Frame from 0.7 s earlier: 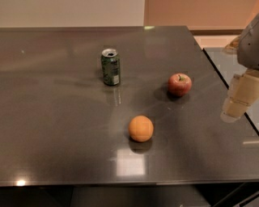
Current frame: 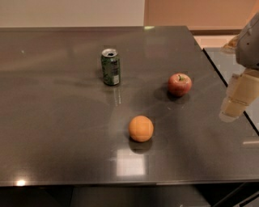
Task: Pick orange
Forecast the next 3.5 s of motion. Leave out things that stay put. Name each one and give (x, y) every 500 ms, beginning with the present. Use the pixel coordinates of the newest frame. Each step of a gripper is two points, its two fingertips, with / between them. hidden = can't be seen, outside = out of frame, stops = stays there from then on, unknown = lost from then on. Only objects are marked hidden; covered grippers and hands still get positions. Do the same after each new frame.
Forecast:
robot gripper: (226, 119)/(221, 50) (207, 126)/(197, 59) (190, 136)/(178, 69) (174, 146)/(161, 81) (159, 156)/(143, 93) (153, 150)/(141, 100) (147, 143)/(139, 108) (143, 139)/(137, 113)

